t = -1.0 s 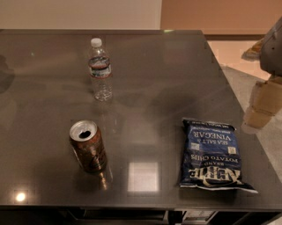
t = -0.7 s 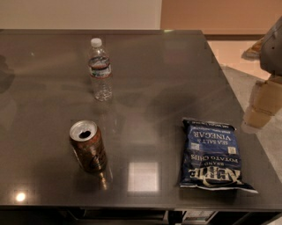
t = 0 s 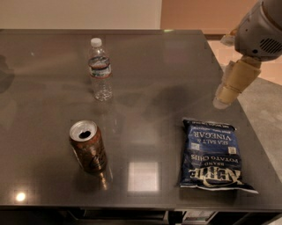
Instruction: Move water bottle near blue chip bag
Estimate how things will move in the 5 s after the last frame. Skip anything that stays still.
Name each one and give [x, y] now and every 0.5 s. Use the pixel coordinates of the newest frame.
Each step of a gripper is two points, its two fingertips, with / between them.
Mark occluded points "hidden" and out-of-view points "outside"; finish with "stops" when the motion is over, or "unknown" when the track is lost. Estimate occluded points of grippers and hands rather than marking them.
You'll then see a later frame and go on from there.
clear plastic water bottle: [100, 71] [100, 71] [100, 71] [100, 71] [100, 71] [100, 71] [100, 71] [100, 71] [101, 72] [109, 68] [128, 71]
robot gripper with beige fingers: [219, 105]/[222, 41] [191, 95]/[198, 39] [162, 86]/[174, 37] [137, 79]/[153, 35] [119, 76]/[135, 33] [107, 75]/[123, 34] [99, 74]/[114, 35] [93, 72]/[107, 36] [91, 67]/[96, 54] [100, 62]/[105, 50] [119, 64]/[124, 51]

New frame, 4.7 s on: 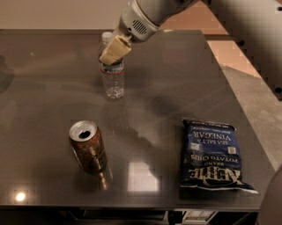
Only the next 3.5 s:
clear plastic water bottle: [112, 67] [136, 73] [156, 80] [171, 89] [179, 96] [180, 97] [181, 99] [181, 100]
robot gripper with beige fingers: [103, 60]/[107, 48] [127, 66]/[132, 53] [149, 74]/[154, 60] [166, 82]/[171, 67] [175, 90]/[180, 74] [177, 96]/[182, 68] [180, 103]/[185, 63] [181, 107]/[186, 59]

